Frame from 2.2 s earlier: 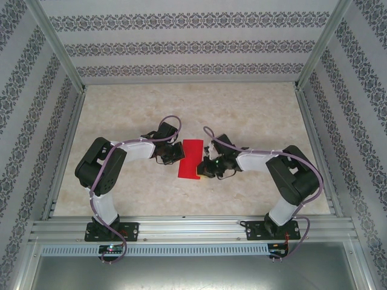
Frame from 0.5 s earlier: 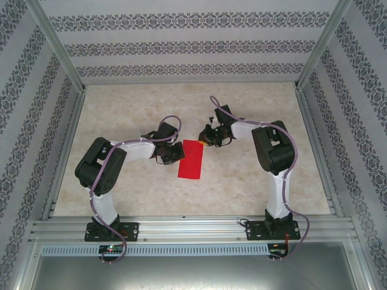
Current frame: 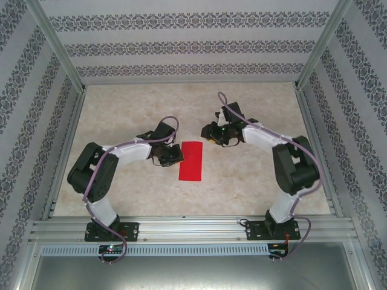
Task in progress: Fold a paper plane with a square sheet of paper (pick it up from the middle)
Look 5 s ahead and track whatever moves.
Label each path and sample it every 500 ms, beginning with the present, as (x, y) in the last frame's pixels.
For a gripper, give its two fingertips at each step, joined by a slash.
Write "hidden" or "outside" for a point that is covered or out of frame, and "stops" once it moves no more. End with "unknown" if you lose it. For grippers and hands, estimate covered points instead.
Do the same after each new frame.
robot's left gripper: (181, 161)/(182, 161) (173, 162)/(180, 158) (175, 163)/(182, 159) (175, 163)/(182, 159) (175, 164)/(183, 159) (178, 164)/(185, 160) (181, 163)/(187, 160) (184, 159)/(190, 155) (186, 158)/(190, 155) (186, 159)/(186, 159) (186, 159)/(186, 158)
robot's right gripper: (202, 136)/(207, 139) (198, 161)/(205, 163) (196, 161)/(202, 164) (196, 159)/(202, 162) (196, 161)/(201, 163) (196, 161)/(201, 163) (196, 161)/(201, 163) (195, 160)/(201, 163) (199, 155)/(205, 158) (199, 156)/(209, 158) (211, 148)/(229, 152)

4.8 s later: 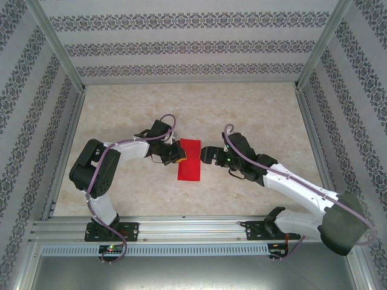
robot's left gripper: (186, 159)/(186, 158) (186, 158)/(186, 158) (184, 159)/(185, 159) (184, 158)/(184, 158) (184, 156)/(185, 156) (185, 157)/(186, 156) (185, 157)/(186, 156) (176, 158)/(183, 154) (171, 166)/(175, 165) (183, 175)/(185, 174) (182, 176)/(183, 176)
robot's right gripper: (203, 153)/(222, 156) (217, 150)/(234, 156) (198, 160)/(212, 160) (194, 169)/(209, 164) (177, 178)/(192, 168) (179, 176)/(191, 167) (183, 172)/(185, 170) (186, 172)/(187, 171) (192, 168)/(192, 168) (193, 168)/(194, 168) (197, 168)/(197, 168)

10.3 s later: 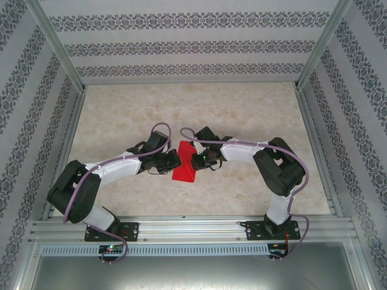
robot's left gripper: (181, 165)/(181, 164) (186, 164)/(187, 164) (186, 167)/(186, 167) (186, 167)/(186, 167) (187, 167)/(187, 167) (187, 167)/(187, 167) (187, 167)/(187, 167) (188, 167)/(188, 167) (188, 167)/(188, 167) (187, 167)/(190, 165) (189, 165)/(191, 164)
robot's right gripper: (194, 166)/(195, 166) (194, 166)/(195, 166) (194, 166)/(195, 166) (192, 158)/(196, 157) (186, 176)/(186, 176) (189, 177)/(190, 178) (191, 180)/(192, 180) (196, 184)/(198, 184) (188, 177)/(189, 177) (191, 179)/(192, 179) (191, 179)/(191, 179)

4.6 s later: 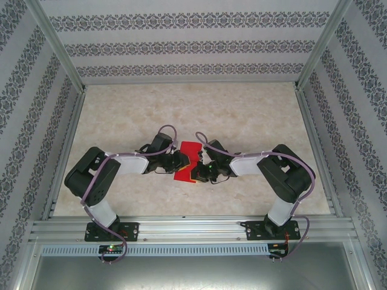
robot's left gripper: (188, 165)/(190, 164) (189, 165)/(191, 164) (184, 160)/(185, 160) (177, 155)/(178, 154) (185, 155)/(186, 155) (186, 164)/(187, 164) stops

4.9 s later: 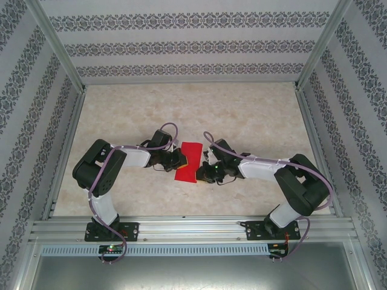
robot's left gripper: (187, 164)/(187, 164) (186, 164)/(188, 163) (187, 165)/(189, 164) (187, 165)/(189, 164) (183, 160)/(185, 159) (177, 151)/(180, 149) (187, 164)/(189, 162) stops
robot's right gripper: (196, 179)/(197, 180) (191, 176)/(192, 177) (191, 176)/(191, 176) (191, 177)/(192, 177) (192, 177)/(192, 177) (192, 177)/(192, 177) (192, 177)/(192, 177) (193, 177)/(193, 177) (202, 185)/(202, 185) (201, 169)/(207, 171) (198, 166)/(205, 169)

